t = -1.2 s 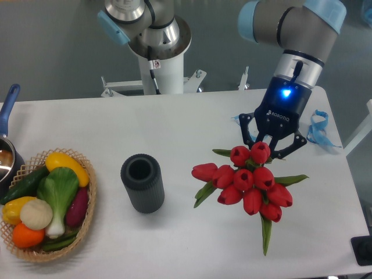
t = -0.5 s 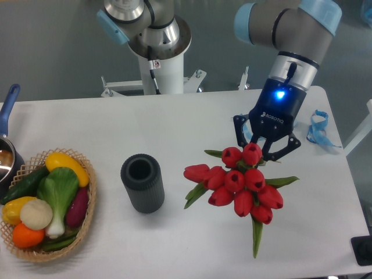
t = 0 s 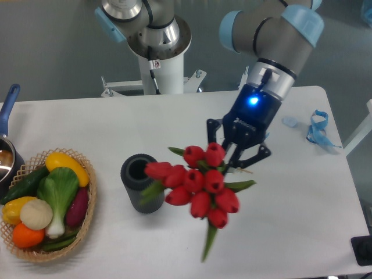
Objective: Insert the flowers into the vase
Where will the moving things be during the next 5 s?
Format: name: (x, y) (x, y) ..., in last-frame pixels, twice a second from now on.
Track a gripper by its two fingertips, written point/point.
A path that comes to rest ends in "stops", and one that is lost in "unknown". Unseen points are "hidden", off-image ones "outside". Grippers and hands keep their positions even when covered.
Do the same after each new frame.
red tulip bouquet: (198, 185) (145, 139) (111, 109) (104, 117) (110, 134) (118, 152) (121, 159) (125, 168) stops
gripper: (218, 182)/(212, 179) (162, 159)/(157, 154) (119, 130)/(115, 125) (116, 139)/(112, 134) (121, 151)/(118, 146) (127, 164)/(123, 159) (132, 171)/(128, 166) (135, 177)/(126, 165) (146, 182)/(126, 153) (164, 172)/(140, 145) (248, 140)/(215, 126)

